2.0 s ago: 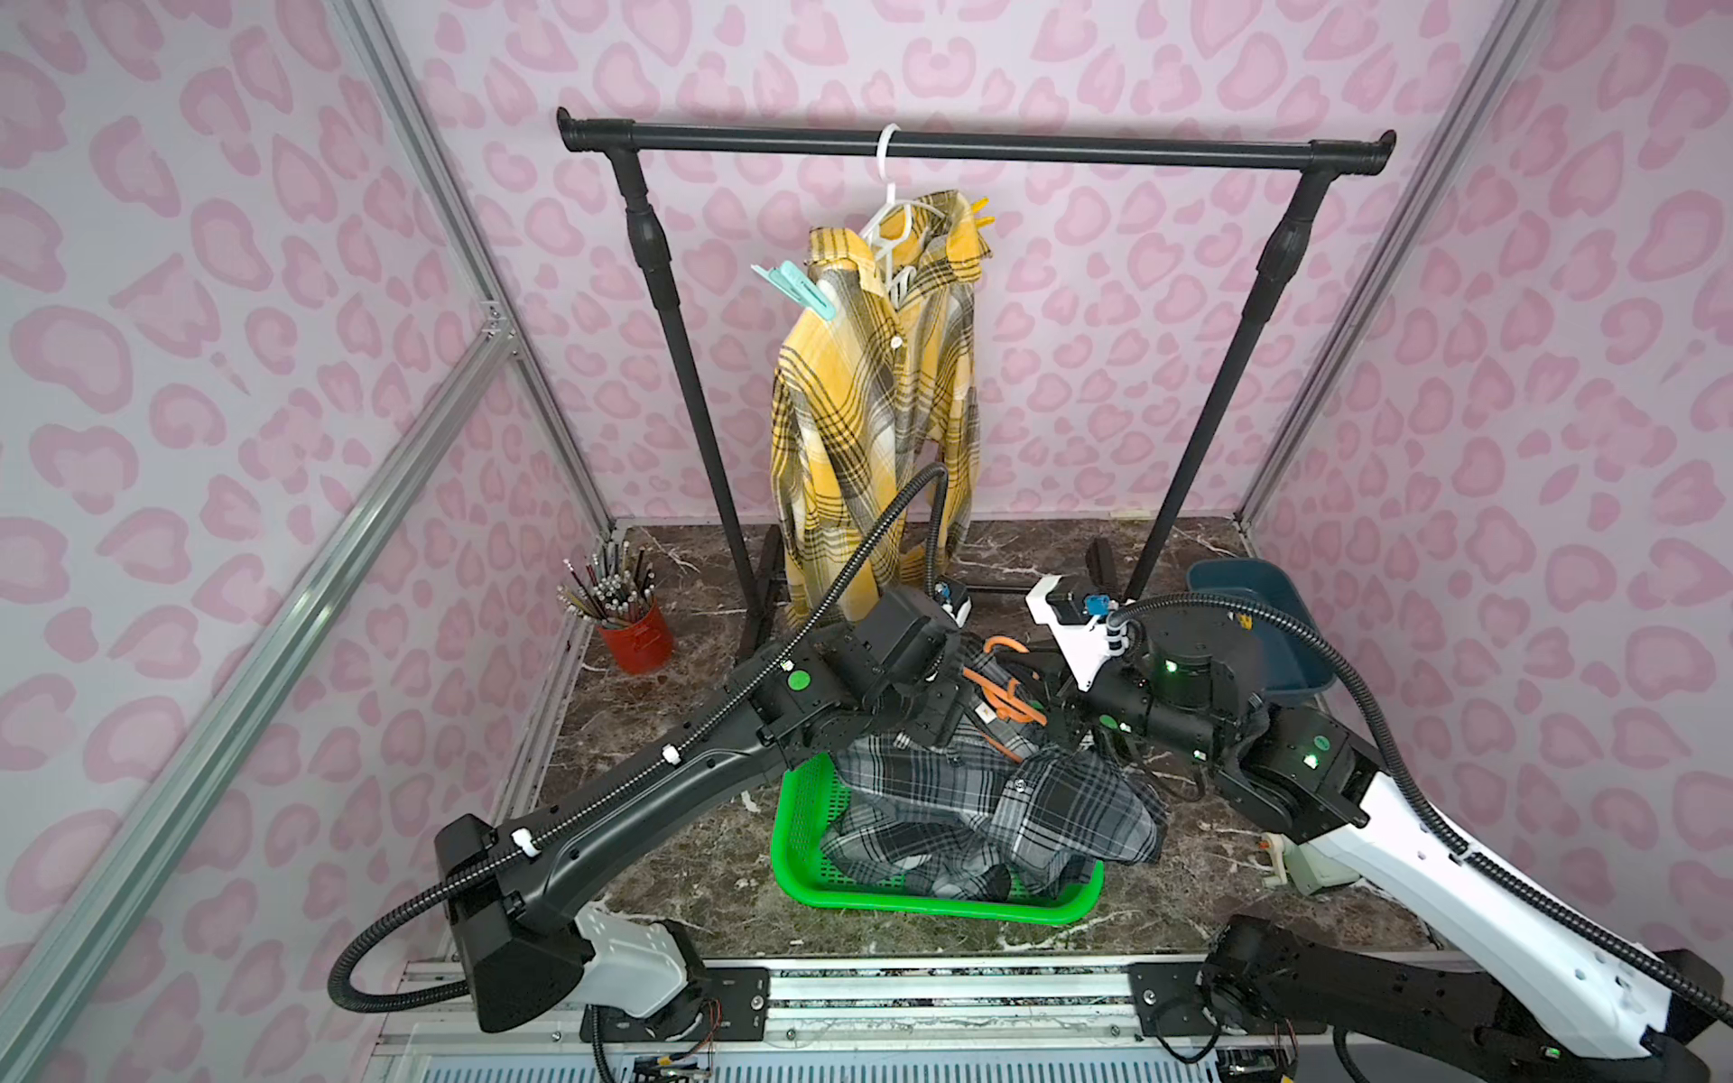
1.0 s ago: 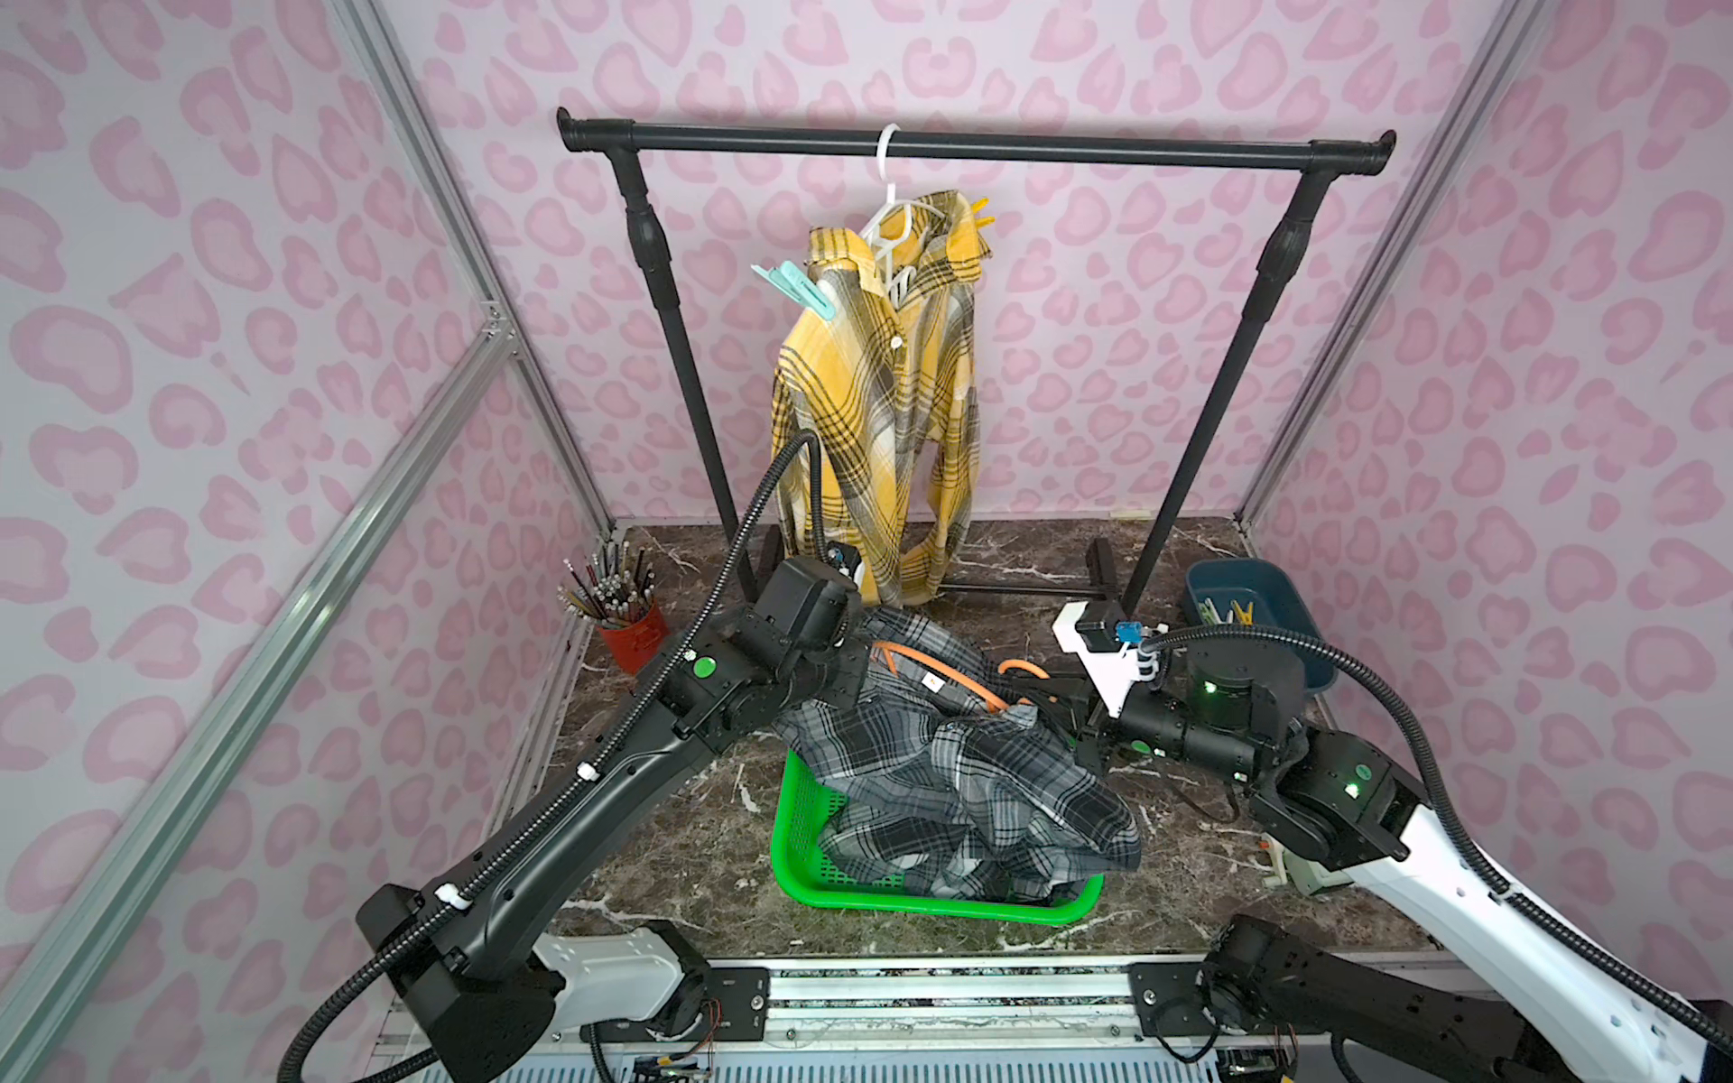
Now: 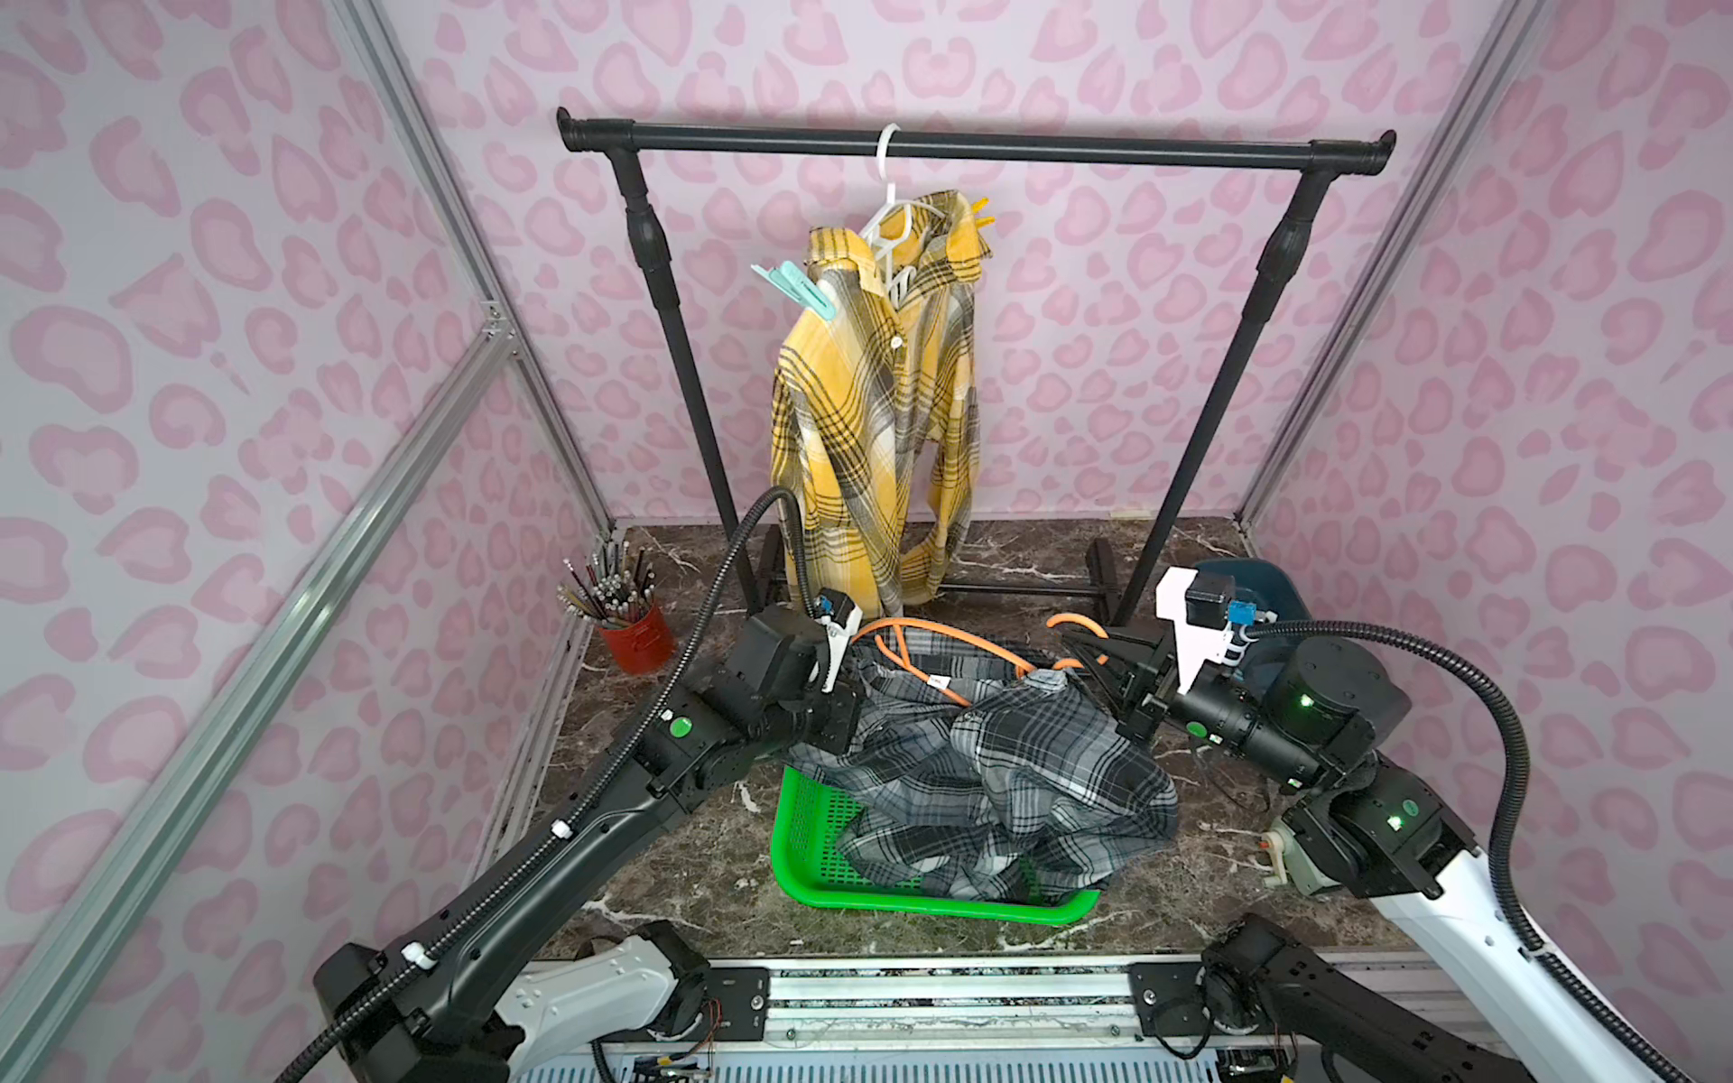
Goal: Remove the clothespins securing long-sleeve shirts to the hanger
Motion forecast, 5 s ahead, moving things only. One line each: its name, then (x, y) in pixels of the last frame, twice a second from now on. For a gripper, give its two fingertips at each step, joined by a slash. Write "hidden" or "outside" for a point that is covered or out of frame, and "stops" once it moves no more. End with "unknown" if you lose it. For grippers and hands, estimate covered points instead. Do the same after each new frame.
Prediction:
grey plaid shirt: (986, 774) (988, 774) (990, 774) (991, 775) (989, 779) (980, 784) (970, 790) (961, 795) (954, 792) stops
orange hanger: (1002, 682) (996, 661) (990, 640) (984, 622) (976, 620) (952, 620) (923, 620) (894, 620) (845, 590) (817, 567) (793, 550)
robot's left gripper: (852, 691)/(856, 693) (849, 673)/(853, 674) (862, 686)/(866, 687) (872, 765)/(878, 768) (800, 649)/(863, 698) (870, 592)/(924, 634) (872, 564)/(922, 581) (898, 562)/(903, 563) (857, 535)/(862, 536) (840, 522)/(845, 523) (805, 498)/(811, 499)
robot's right gripper: (1066, 632)/(1067, 630) (1082, 621)/(1084, 619) (1077, 611)/(1079, 609) (1053, 578)/(1054, 576) (1043, 573)/(1045, 570) (1007, 595)/(1008, 593) (972, 622)/(973, 619) (950, 640)/(952, 635) (987, 704)/(1024, 647) (1003, 727)/(1018, 713) (947, 797)/(947, 797)

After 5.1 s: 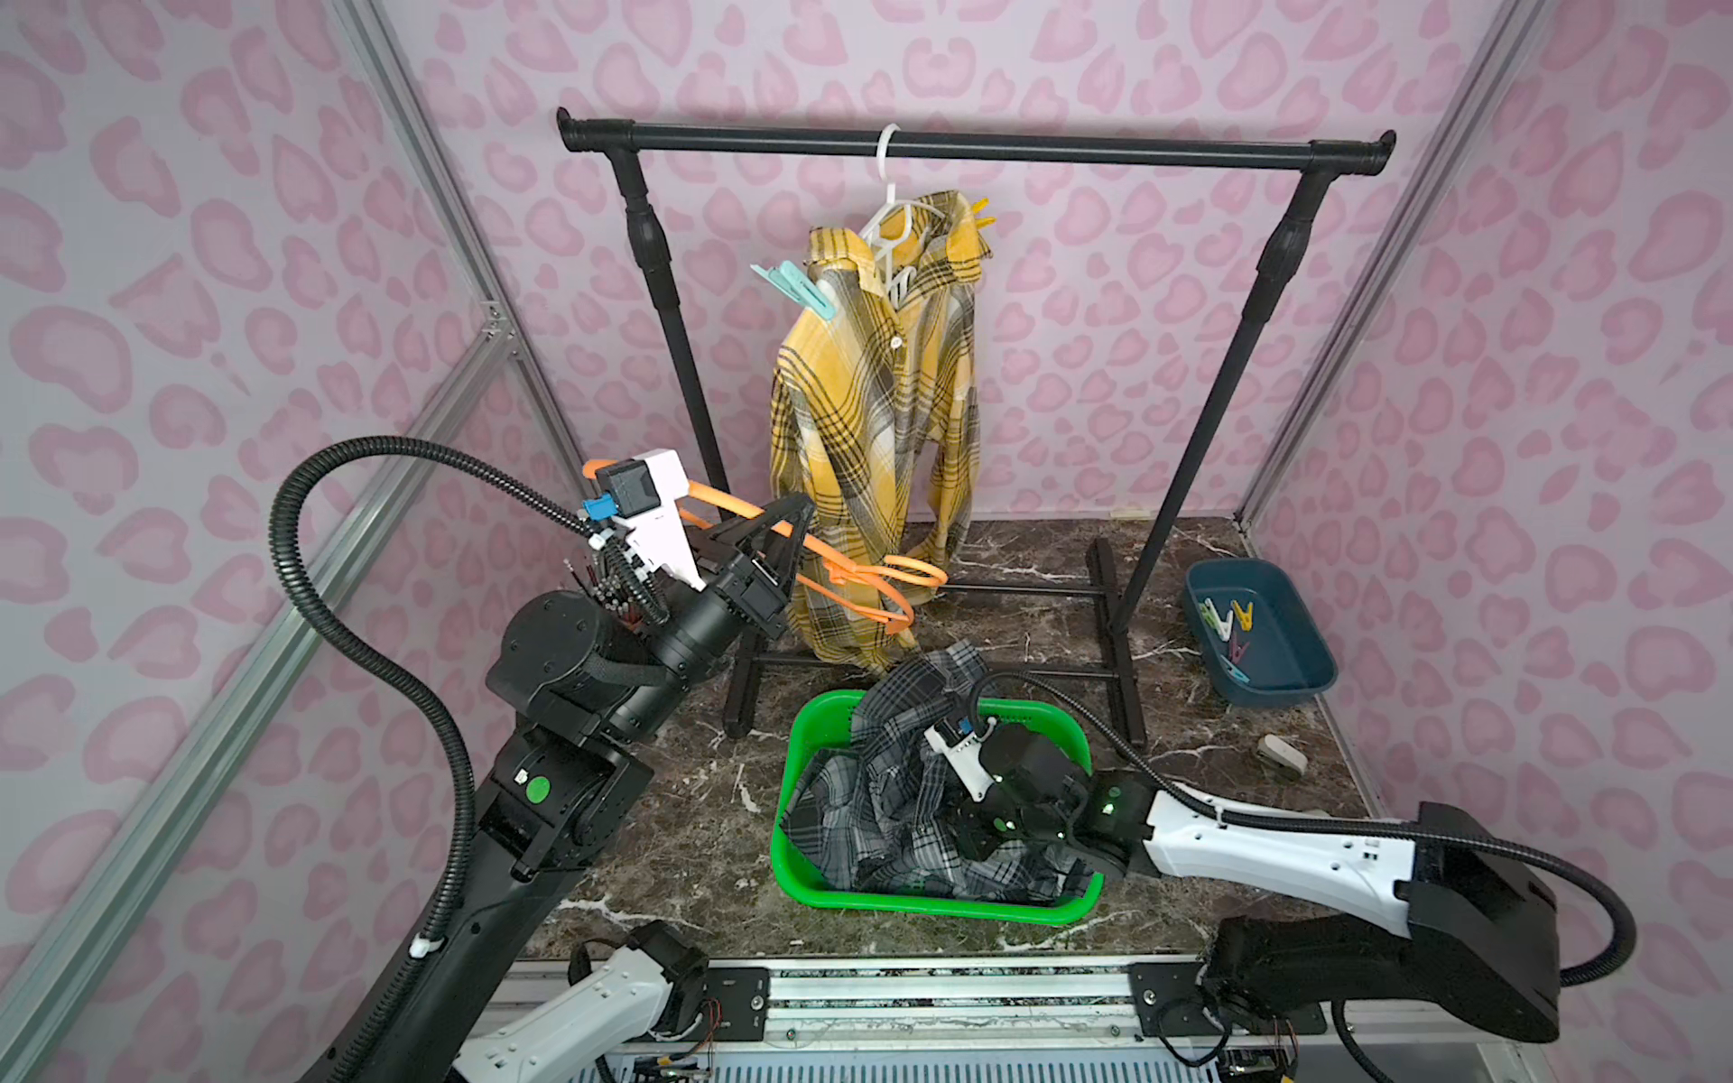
orange hanger: (788, 547) (806, 545) (825, 544) (845, 540) (858, 536) (860, 533) (882, 529) (966, 499) (1082, 428) (1123, 354) (1151, 303)
robot's left gripper: (802, 497)/(808, 498) (775, 493)/(781, 493) (805, 474)/(808, 473) (808, 464)/(810, 463) (812, 456)/(813, 455) (811, 454)/(811, 453) (802, 451)/(801, 443) (710, 459)/(732, 467) (654, 472)/(710, 479) (636, 492)/(714, 484) (641, 505)/(723, 496)
robot's right gripper: (932, 807)/(933, 807) (972, 730)/(1015, 689) (1043, 661)/(1084, 612) (1003, 642)/(1026, 583) (972, 631)/(986, 578) (964, 612)/(968, 595) (993, 600)/(995, 592) (1093, 621)/(1096, 613) (1165, 569)/(1171, 564) (1178, 409)/(1187, 407) (1190, 396)/(1200, 394)

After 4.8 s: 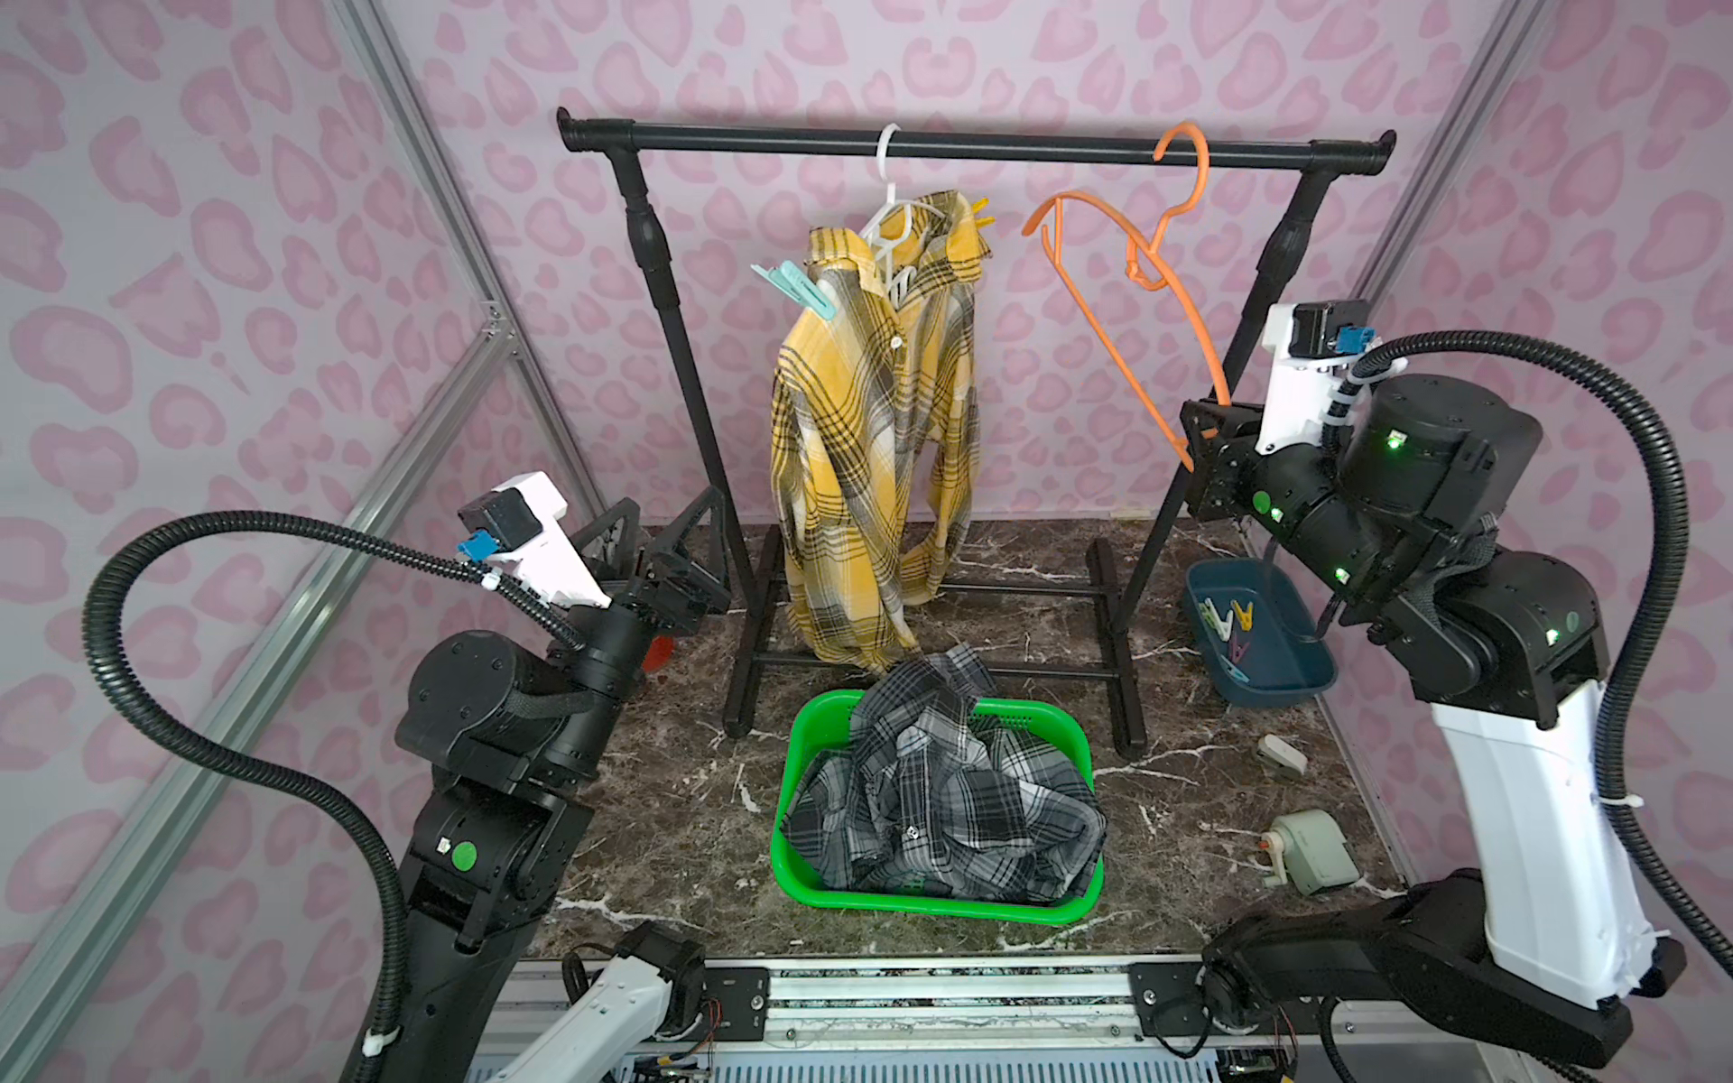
orange hanger: (1137, 309) (1175, 276) (1151, 291) (1150, 301) (1152, 306) stops
teal clothespin: (796, 287) (796, 287) (796, 287) (796, 287) (796, 287) (796, 287) (818, 293) (840, 299) (866, 303) stops
robot's left gripper: (636, 500)/(718, 491) (640, 507)/(723, 498) (643, 509)/(726, 500) (650, 516)/(733, 506) (634, 519)/(715, 499) (610, 525)/(684, 495) (671, 497)/(732, 472) (784, 482)/(840, 471) (823, 487)/(878, 478) (841, 483)/(893, 473) (835, 478)/(888, 470)
robot's right gripper: (1183, 406)/(1192, 404) (1202, 374)/(1212, 373) (1182, 367)/(1191, 367) (1161, 392)/(1201, 390) (1176, 402)/(1272, 398) (1017, 414)/(1125, 378) (808, 437)/(924, 397) (822, 412)/(932, 384) (874, 373)/(973, 356) (852, 382)/(926, 360) (881, 362)/(887, 360)

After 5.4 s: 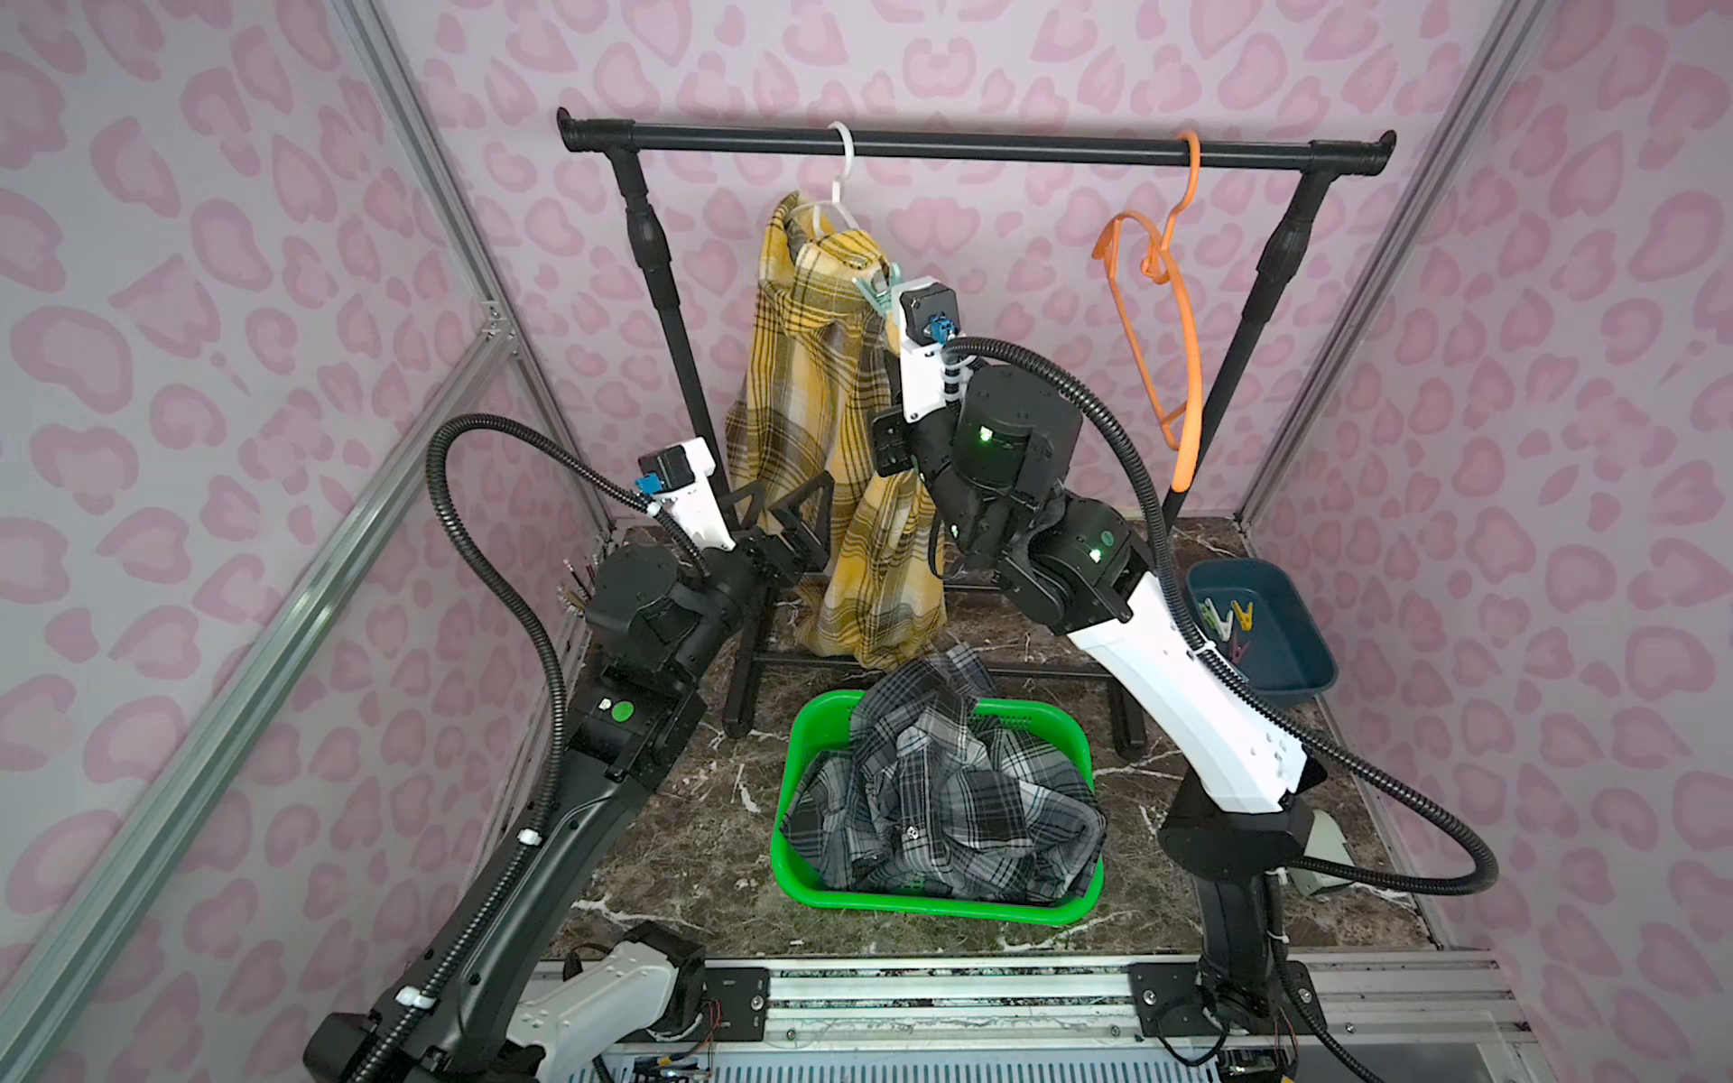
white hanger: (837, 238) (829, 233) (823, 233) (818, 237) (818, 242) (814, 242) (795, 236) (793, 233) (788, 227) stops
teal clothespin: (880, 290) (872, 276) (864, 276) (857, 272) (846, 293) (830, 307) (839, 296) (839, 284) (831, 268) (831, 257) (831, 253)
robot's left gripper: (762, 484)/(829, 477) (725, 516)/(796, 504) stops
robot's right gripper: (887, 352)/(892, 350) (882, 335)/(886, 334) (875, 333)/(879, 332) (866, 322)/(871, 321) (828, 357)/(897, 326) (825, 362)/(894, 332) (848, 351)/(848, 351) (852, 330)/(857, 329) (845, 315)/(850, 313) (844, 302)/(848, 301) (841, 297)/(846, 295)

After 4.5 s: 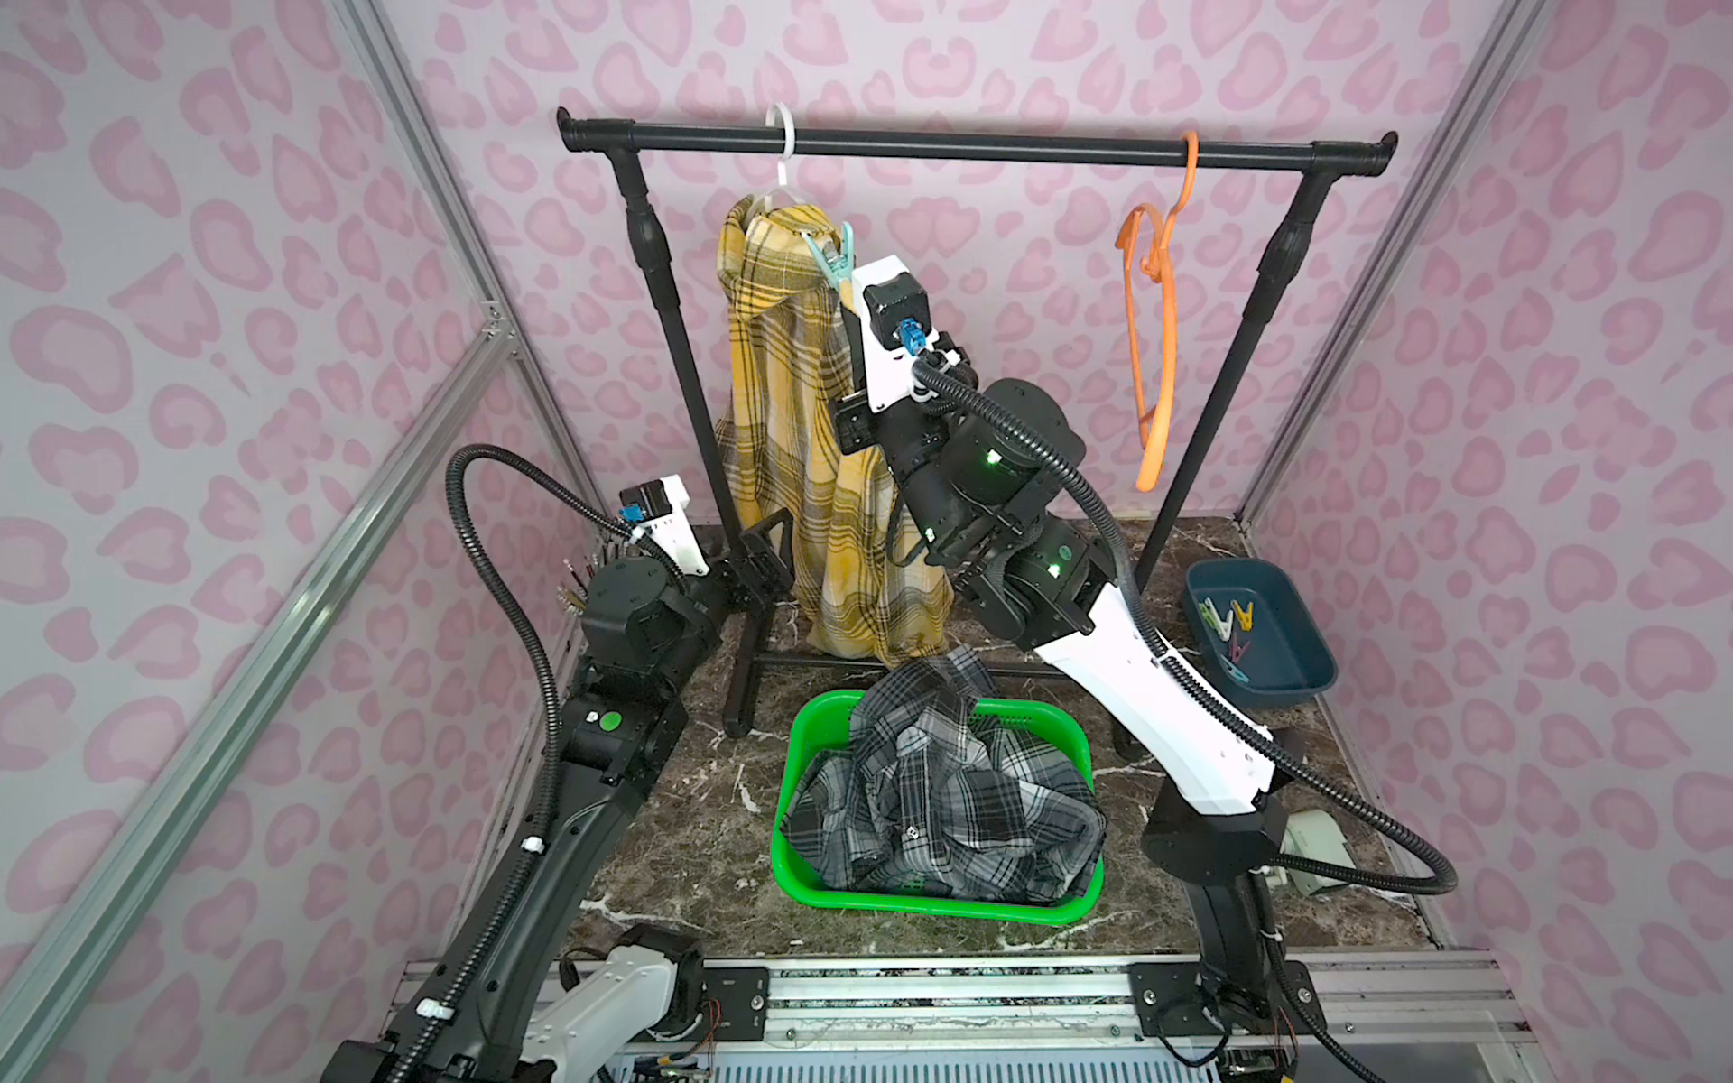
white hanger: (788, 219) (788, 219) (792, 225) (796, 233) (796, 238) (785, 238) (773, 231) (773, 221) (772, 214) (756, 216) (751, 219)
teal clothespin: (831, 257) (831, 253) (833, 260) (834, 271) (819, 293) (820, 301) (826, 287) (822, 269) (819, 257) (806, 261) (805, 268)
robot's right gripper: (844, 302)/(848, 301) (841, 297)/(846, 295) (847, 281)/(852, 278) (821, 301)/(866, 280) (805, 341)/(869, 311) (829, 336)/(832, 335) (829, 321)/(834, 319) (830, 293)/(835, 292) (822, 293)/(828, 291) (826, 298)/(831, 296) (811, 290)/(816, 288)

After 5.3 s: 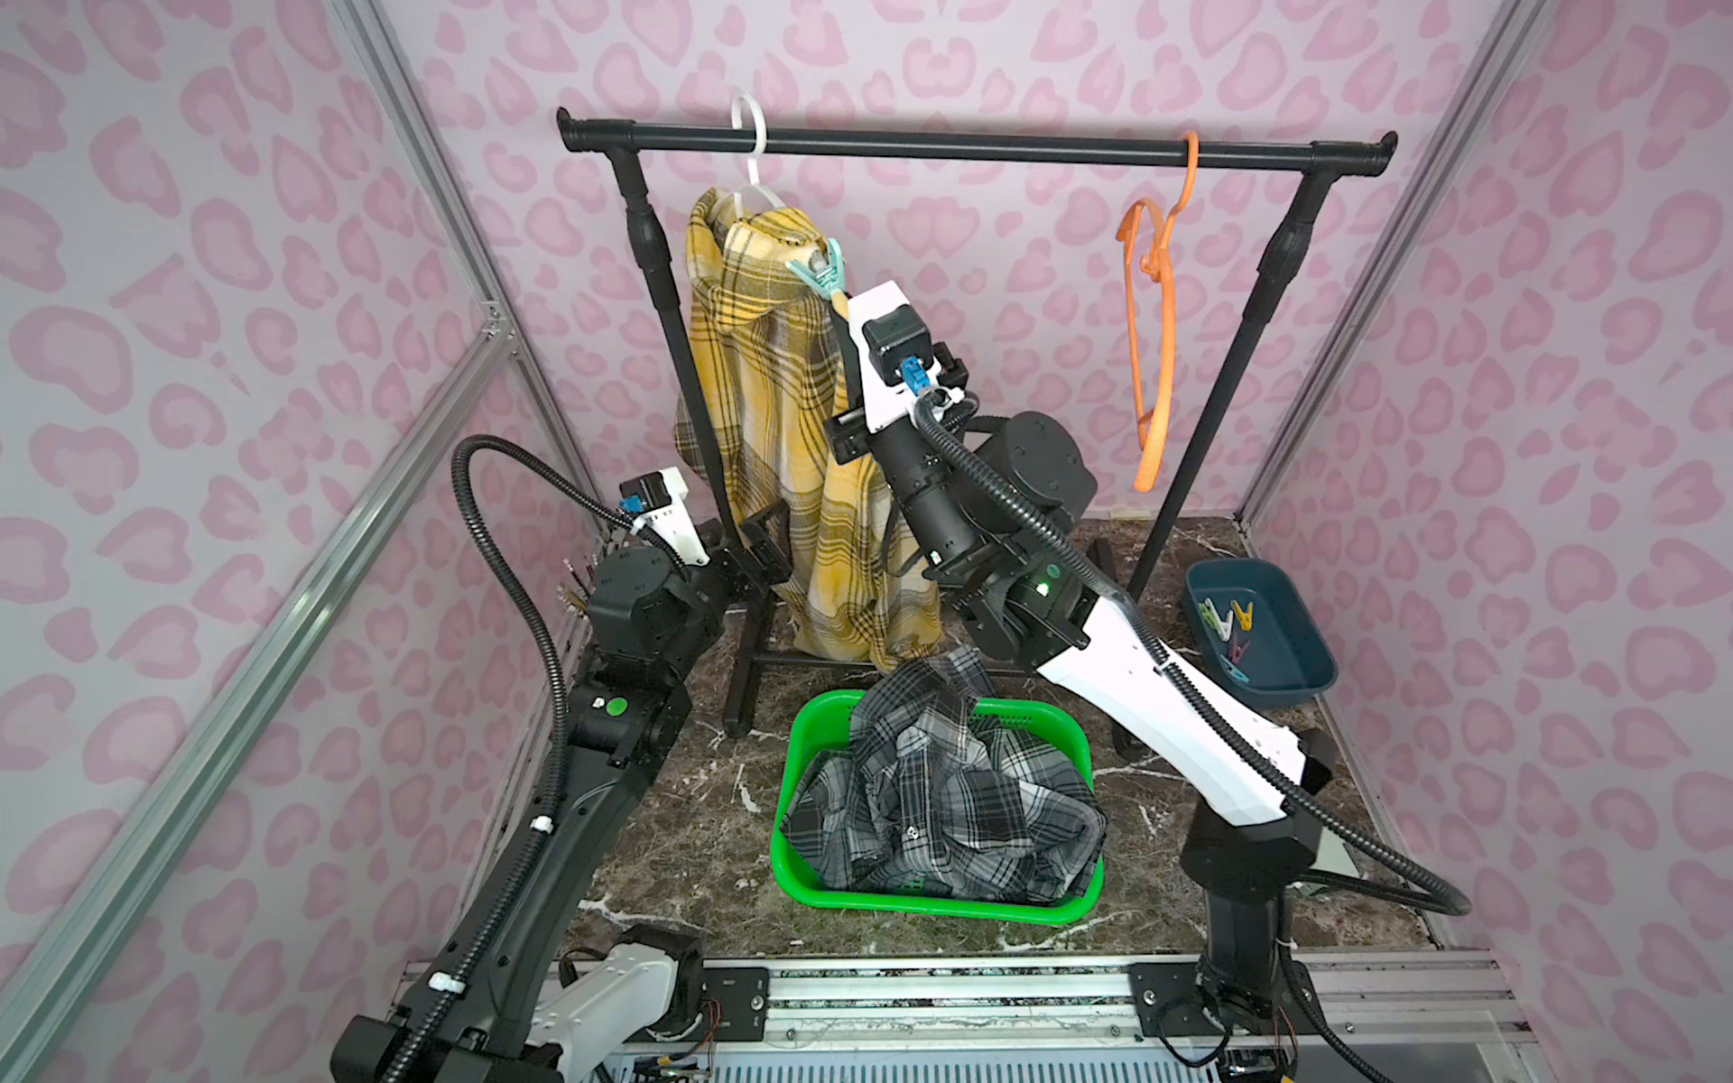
yellow plaid shirt: (807, 433) (853, 422) (892, 426) (885, 414) (844, 375) (865, 440) (911, 589) (940, 718) (954, 764) (958, 773) (964, 774)
white hanger: (761, 217) (840, 213) (879, 211) (845, 184) (792, 114) (790, 180) (829, 374) (882, 538) (896, 612) (899, 642) (897, 635)
teal clothespin: (818, 268) (940, 266) (1036, 270) (1041, 224) (1023, 132) (1015, 187) (994, 390) (1014, 561) (1012, 625) (1006, 649) (995, 643)
yellow clothespin: hidden (769, 206) (743, 223) (680, 238) (579, 212) (589, 288) (680, 437) (749, 570) (785, 648) (802, 680) hidden
robot's left gripper: (718, 521)/(783, 503) (713, 513)/(778, 493) (730, 475)/(794, 457) (857, 419)/(872, 424) (893, 394)/(905, 412) (938, 440)/(945, 461) (967, 562)/(977, 576) (896, 693)/(926, 707) (783, 649)/(844, 663) (830, 568)/(871, 578) (839, 611)/(886, 621)
robot's right gripper: (833, 302)/(838, 299) (916, 327)/(921, 324) (1057, 313)/(1061, 309) (1014, 283)/(1019, 280) (1004, 176)/(1008, 173) (1001, 220)/(1005, 217) (987, 403)/(989, 401) (1000, 610)/(1003, 607) (1015, 647)/(1017, 644) (1008, 682)/(1009, 679) (999, 666)/(1001, 663)

